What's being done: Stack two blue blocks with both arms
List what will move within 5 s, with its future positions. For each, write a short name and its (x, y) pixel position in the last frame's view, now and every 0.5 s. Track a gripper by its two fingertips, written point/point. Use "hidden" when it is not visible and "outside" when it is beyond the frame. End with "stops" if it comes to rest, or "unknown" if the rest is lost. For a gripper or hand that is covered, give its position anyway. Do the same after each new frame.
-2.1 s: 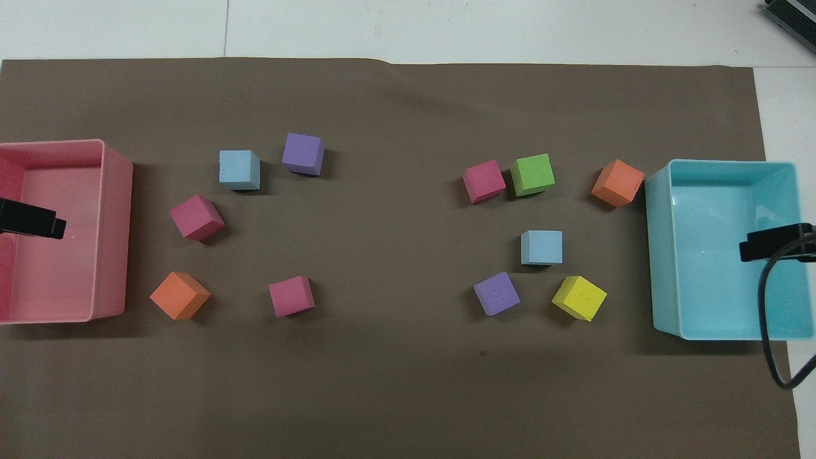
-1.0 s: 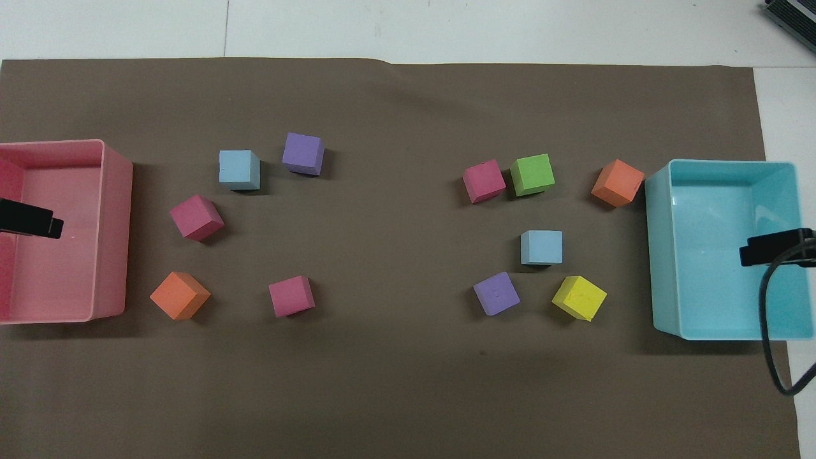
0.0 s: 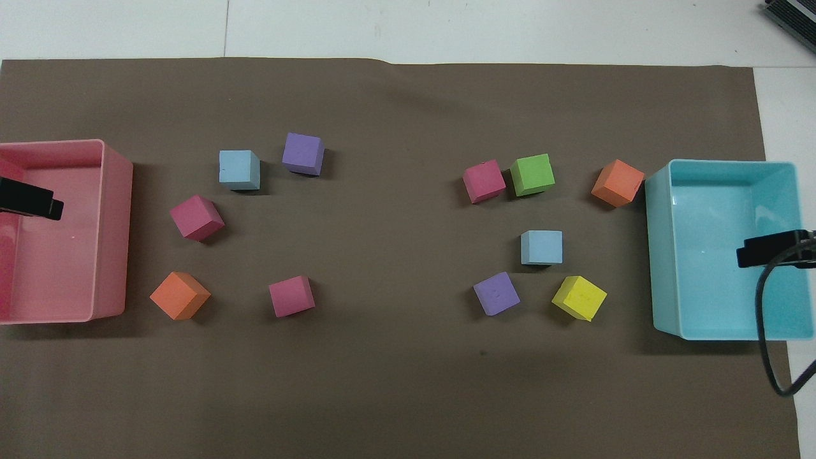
light blue block: (542, 247) (542, 247) (542, 247) (542, 247) (542, 247) (542, 247) (542, 247) (542, 247) (542, 247) (543, 245) (542, 230)
robot's left gripper: (51, 209)/outside (51, 207)/outside (60, 205)/outside (105, 201)/(37, 193) (117, 229)/(51, 219) (117, 227)/(51, 217) (120, 212)/(54, 203) (130, 204)/(66, 194) (119, 214)/(52, 204) (116, 214)/(49, 206) (113, 214)/(45, 206)
robot's right gripper: outside/(744, 257) outside/(745, 257) (801, 256)/(725, 258) (720, 238)/(653, 239) (645, 226)/(588, 231) (600, 227)/(550, 231) (568, 234)/(523, 238) (564, 243)/(521, 247) (560, 247)/(519, 249) (552, 247)/(524, 247) (564, 231)/(532, 231)

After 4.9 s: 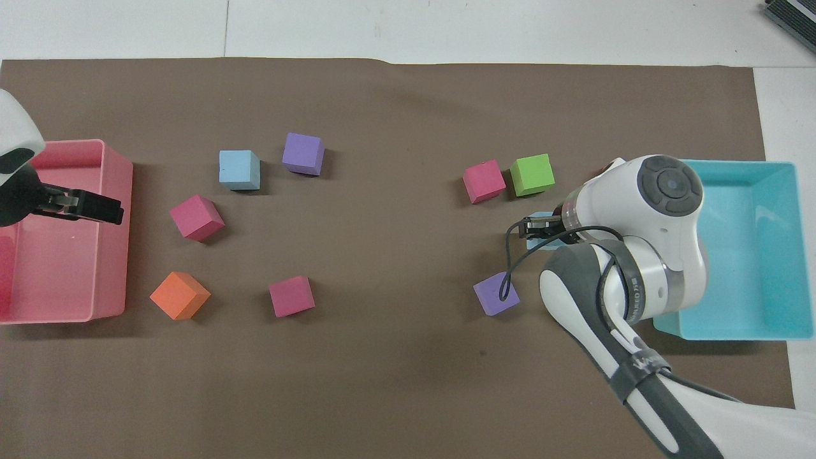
light blue block: (546, 231) (517, 224) (457, 224) (403, 237) hidden hidden hidden hidden hidden (390, 249) (390, 249)
robot's left gripper: (113, 214)/(45, 206) (115, 214)/(46, 206) (113, 212)/(45, 204) (118, 207)/(50, 199) (134, 186)/(69, 179) (180, 164)/(121, 156) (238, 149)/(186, 144) (247, 145)/(198, 141) (255, 161)/(210, 158) (261, 171)/(218, 168) (262, 170)/(219, 169)
robot's right gripper: (560, 232)/(530, 232) (540, 224)/(506, 224) (471, 224)/(437, 222) (419, 237)/(388, 235) (406, 241)/(376, 241) (405, 247)/(376, 250) (405, 248)/(377, 251) (406, 249)/(377, 252) (413, 248)/(370, 253) (413, 235)/(366, 240) (454, 218)/(401, 220)

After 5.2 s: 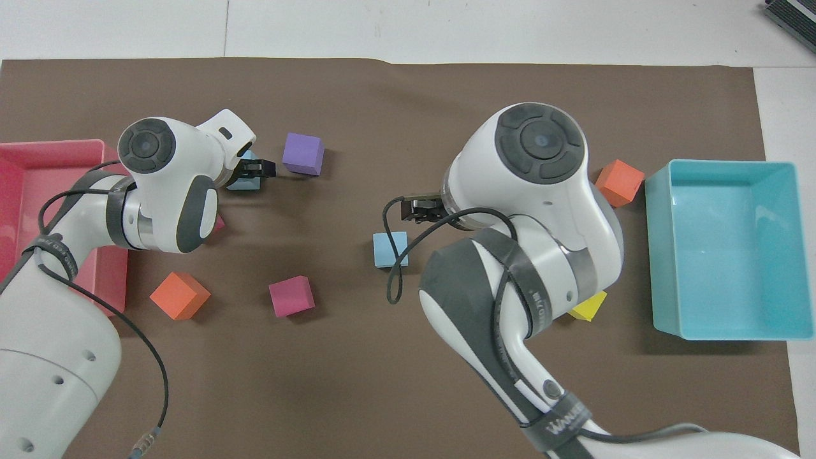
light blue block: (240, 170) (240, 170) (239, 169) (237, 166) (254, 170) (275, 176) hidden hidden hidden hidden hidden
robot's left gripper: (263, 170)/(219, 170) (261, 169)/(218, 170) (252, 168)/(225, 168) (260, 168)/(231, 169) (322, 183)/(292, 185) (376, 210)/(346, 214) (397, 227)/(368, 231) (401, 236)/(372, 239) (402, 240)/(373, 242) stops
robot's right gripper: (473, 216)/(418, 216) (494, 222)/(445, 220) (488, 228)/(448, 224) (463, 232)/(431, 222) (441, 231)/(433, 227) (436, 232)/(435, 232) stops

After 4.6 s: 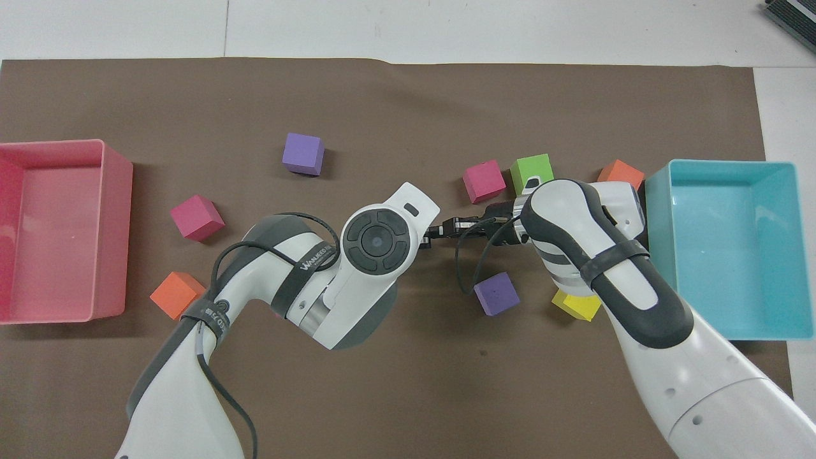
robot's left gripper: (402, 241)/(374, 243) (405, 243)/(377, 245) (404, 244)/(375, 246) (404, 244)/(375, 247) (408, 244)/(369, 247) (413, 232)/(363, 237) (351, 217)/(297, 219) (263, 208)/(205, 204) (175, 215)/(110, 205) (118, 200)/(51, 190) (122, 201)/(55, 191)
robot's right gripper: (431, 233)/(431, 233) (431, 234)/(431, 234) (431, 234)/(431, 234) (431, 234)/(431, 234) (431, 234)/(431, 234) (431, 234)/(431, 234) (432, 233)/(431, 233) (444, 228)/(429, 224) (494, 218)/(462, 215) (552, 201)/(508, 205) (607, 201)/(557, 205)

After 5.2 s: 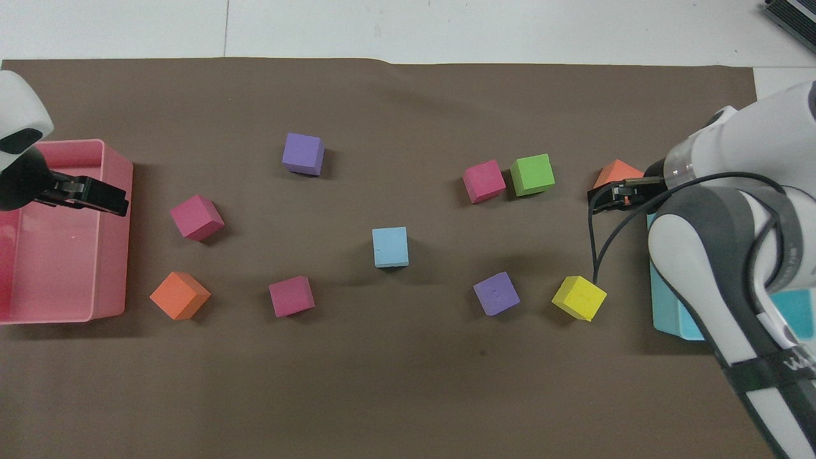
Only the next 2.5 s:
robot's left gripper: (119, 206)/(52, 197) (104, 206)/(37, 199) (93, 202)/(22, 196) (89, 207)/(17, 201) (89, 210)/(16, 205) (88, 216)/(16, 211)
robot's right gripper: (643, 206)/(591, 207) (715, 208)/(655, 206) (778, 212)/(707, 211) (809, 215)/(731, 215) outside/(752, 223) outside/(756, 232)

